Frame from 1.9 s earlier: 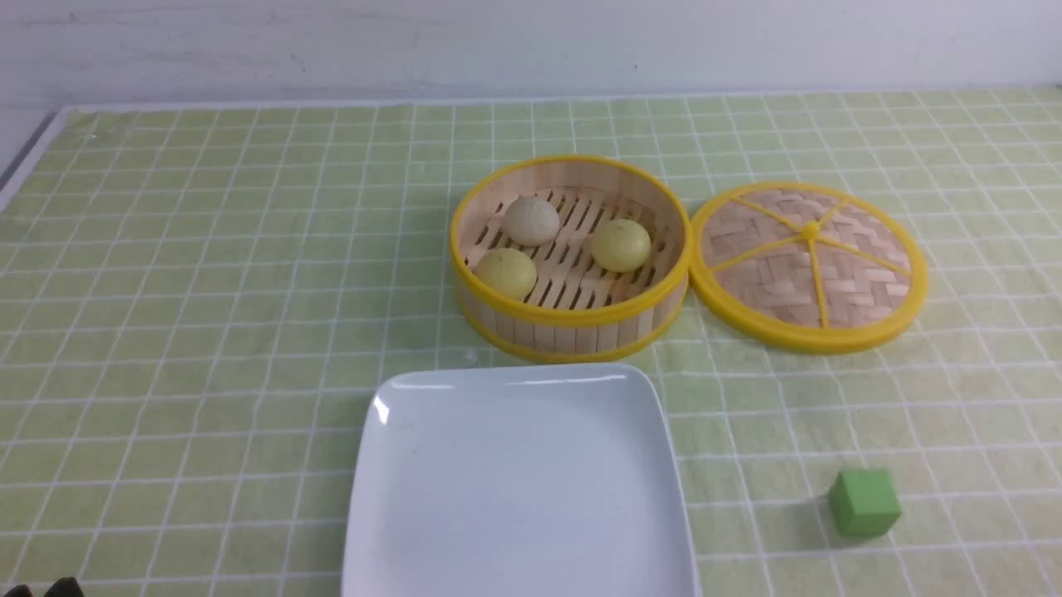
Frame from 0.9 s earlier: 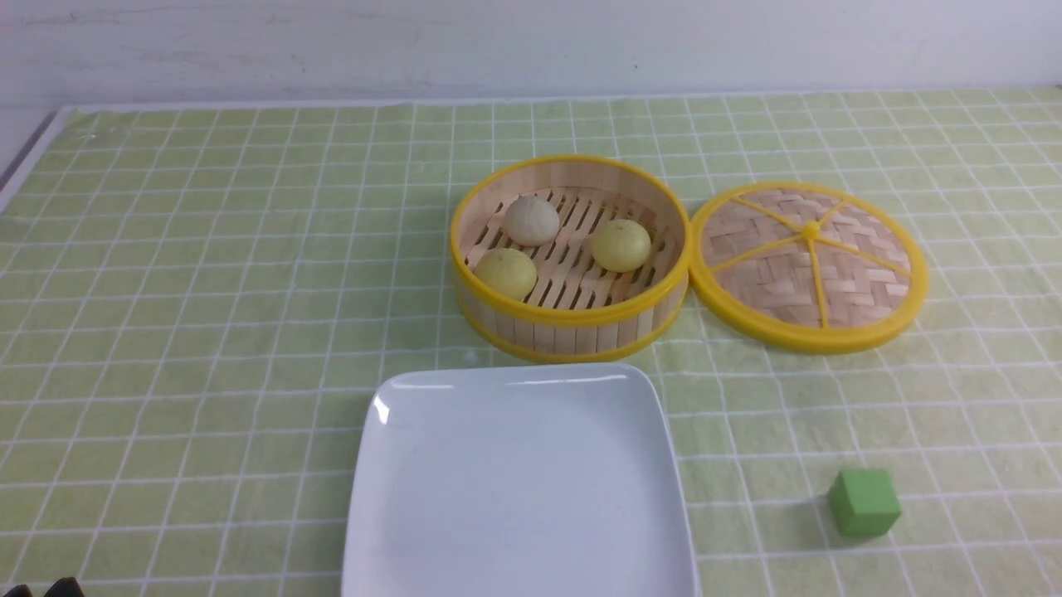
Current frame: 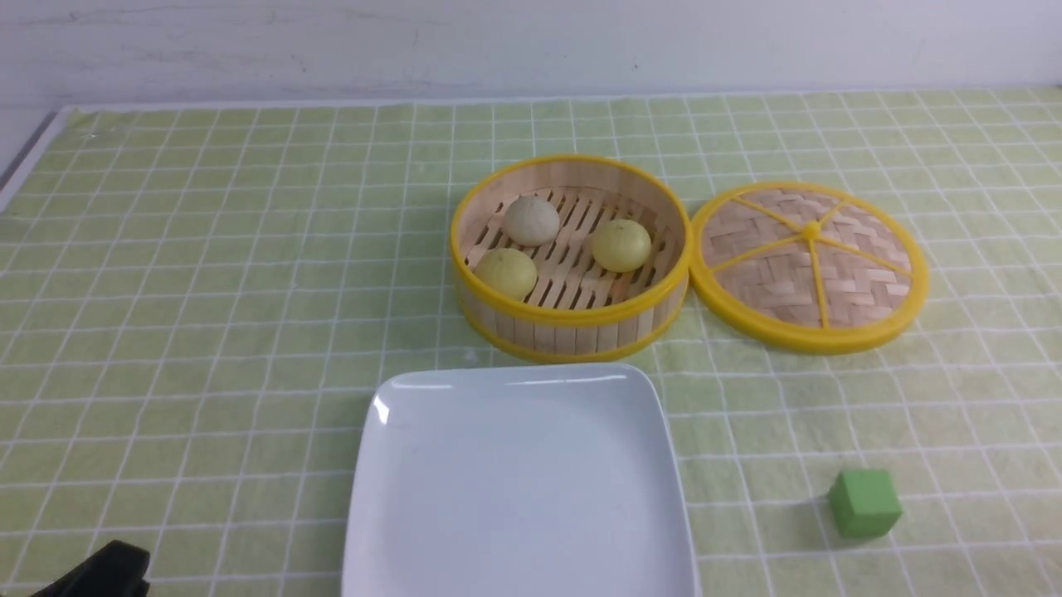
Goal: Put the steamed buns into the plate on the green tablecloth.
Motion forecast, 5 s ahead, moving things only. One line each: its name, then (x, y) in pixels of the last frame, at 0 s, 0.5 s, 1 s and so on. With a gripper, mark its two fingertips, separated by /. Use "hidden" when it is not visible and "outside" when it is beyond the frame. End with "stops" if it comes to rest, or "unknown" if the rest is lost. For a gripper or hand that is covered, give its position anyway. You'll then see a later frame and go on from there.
yellow steamed bun: (621, 245) (621, 245) (621, 245) (621, 245) (621, 247) (649, 274) (592, 474) (599, 486) stops
robot's left gripper: (126, 586)/(127, 559) (121, 552)/(121, 551) outside outside outside outside outside outside (244, 480)/(246, 480) (464, 264)/(496, 262) (482, 254)/(522, 256)
robot's right gripper: outside outside (819, 440)/(823, 438) (617, 251)/(655, 236) (612, 253)/(631, 244) (660, 256)/(663, 255) (564, 482)/(612, 457) (686, 338)/(702, 328) (966, 586)/(966, 586) outside outside

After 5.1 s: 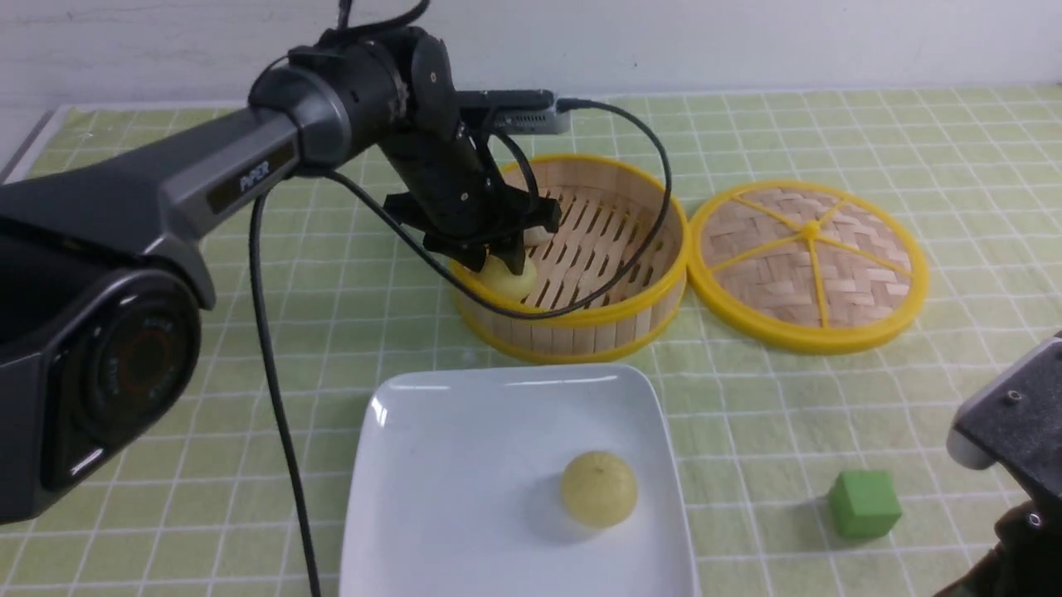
yellow steamed bun: (506, 275) (498, 181) (466, 251) (464, 468) (450, 473) (450, 473) (450, 473) (451, 471) (452, 470) stops
white steamed bun: (531, 221) (531, 221) (531, 221) (530, 221) (528, 221) (528, 221) (533, 224) (494, 349) (456, 474) (426, 572) (432, 567)
robot's left gripper: (483, 262)/(520, 265) (495, 153)/(498, 153) (470, 286)/(474, 286) (452, 424)/(491, 429) (543, 202)/(545, 202) (509, 187)/(522, 184) (503, 230)/(548, 222) (510, 165)/(514, 164) (546, 125)/(550, 125) outside (431, 558)/(475, 558)
robot's right gripper: outside outside outside outside/(918, 592) (909, 595)/(917, 588) (908, 595)/(919, 585) (904, 585)/(915, 575) (899, 588)/(912, 576) (896, 588)/(911, 574) (897, 592)/(914, 576) (918, 591)/(935, 574)

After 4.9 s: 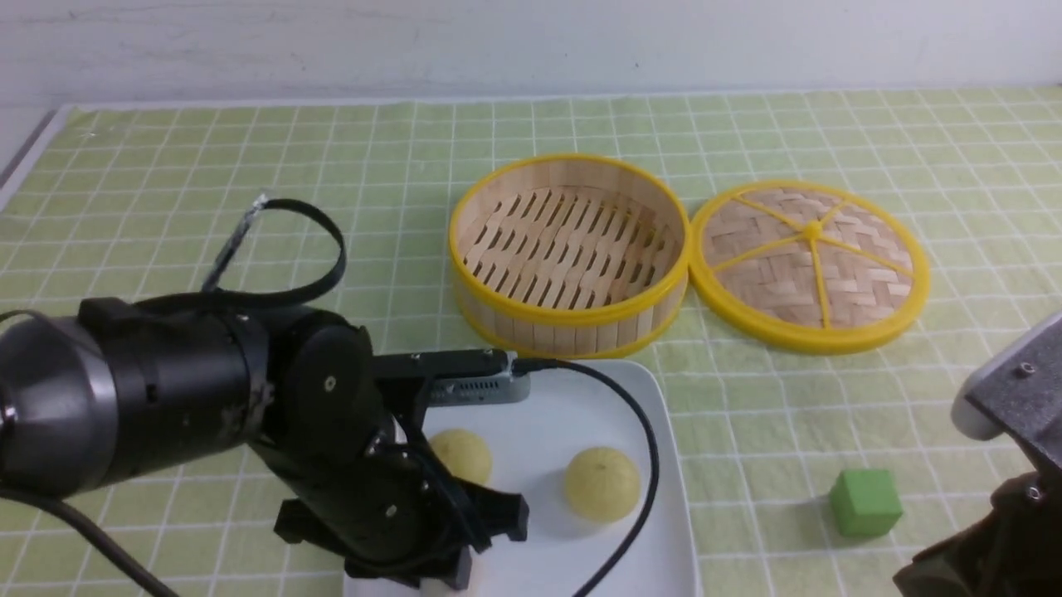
robot's left gripper: (433, 574)/(462, 574) (417, 563)/(480, 562) (388, 475)/(450, 481) (411, 469)/(412, 469) (410, 463)/(410, 463) (398, 450)/(401, 450) (242, 413)/(245, 414) outside (168, 443)/(172, 444) (203, 506)/(208, 508) (123, 564)/(133, 565)
robot's right gripper: (905, 592)/(922, 576) (1057, 567)/outside outside outside outside outside outside outside stops

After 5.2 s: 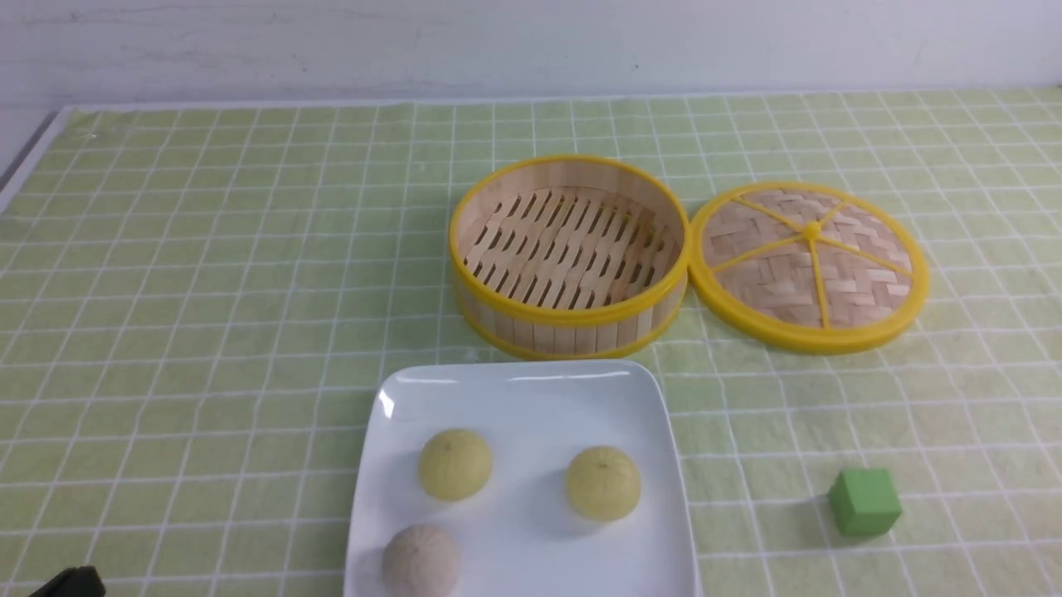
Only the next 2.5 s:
robot's left gripper: (81, 588)/(91, 588) outside outside outside outside outside

